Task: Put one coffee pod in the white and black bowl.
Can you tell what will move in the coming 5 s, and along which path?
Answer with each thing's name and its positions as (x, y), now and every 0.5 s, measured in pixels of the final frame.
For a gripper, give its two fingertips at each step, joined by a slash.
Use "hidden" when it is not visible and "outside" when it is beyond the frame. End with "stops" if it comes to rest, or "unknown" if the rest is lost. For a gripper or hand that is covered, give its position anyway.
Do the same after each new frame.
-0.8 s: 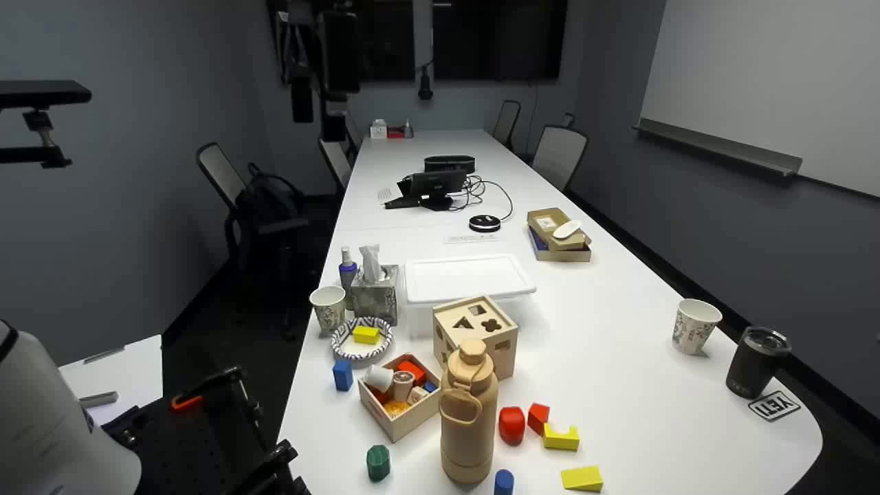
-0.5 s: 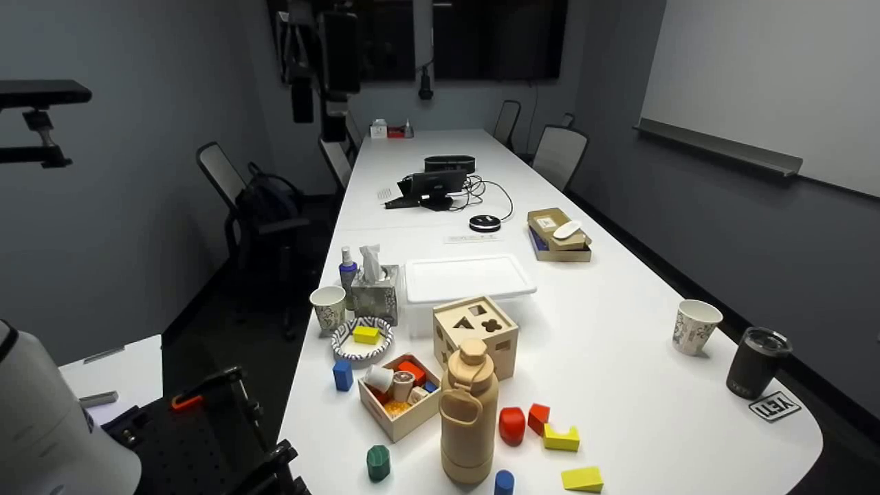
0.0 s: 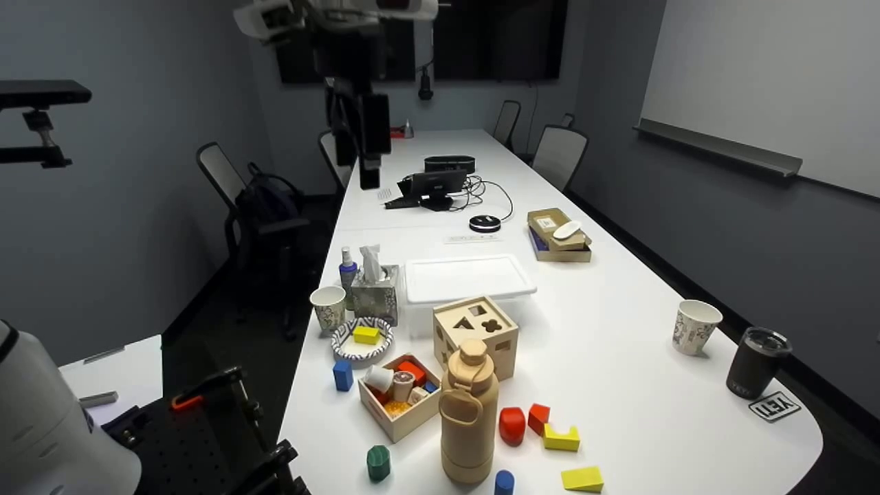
white coffee pod: (378, 377) (378, 377) (378, 378) (379, 378) (378, 378) (377, 379) (377, 380) (377, 376) (371, 357) (361, 328) (357, 330)
gripper: (373, 185)/(348, 164) (405, 290)/(389, 261) (389, 366)/(377, 334) (375, 391)/(365, 360) (381, 383)/(371, 355) (387, 393)/(377, 364) (385, 390)/(379, 373) (385, 387)/(382, 378) (386, 376)/(382, 367) (371, 347)/(367, 340) (363, 334)/(357, 328)

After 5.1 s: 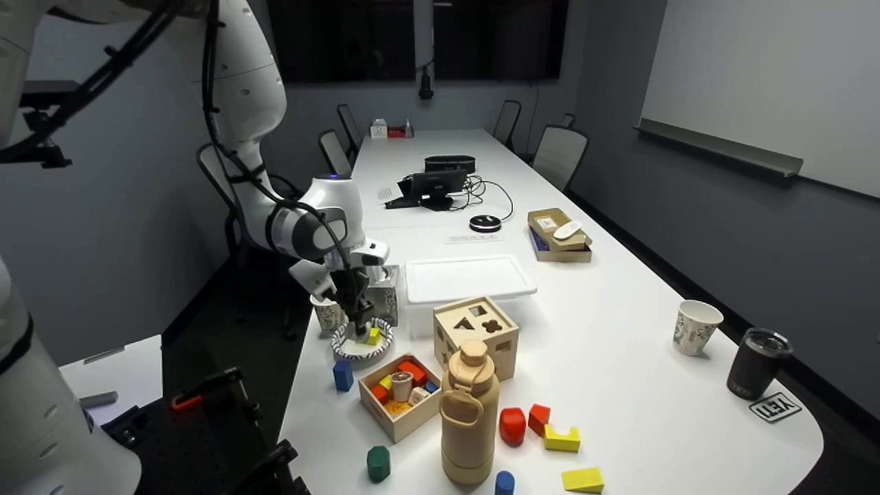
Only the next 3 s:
gripper: (363, 332)/(356, 327) (366, 328)/(360, 324) (369, 319)/(363, 315) (369, 320)/(363, 315) (370, 332)/(356, 317) (371, 325)/(355, 308) (377, 318)/(360, 300)

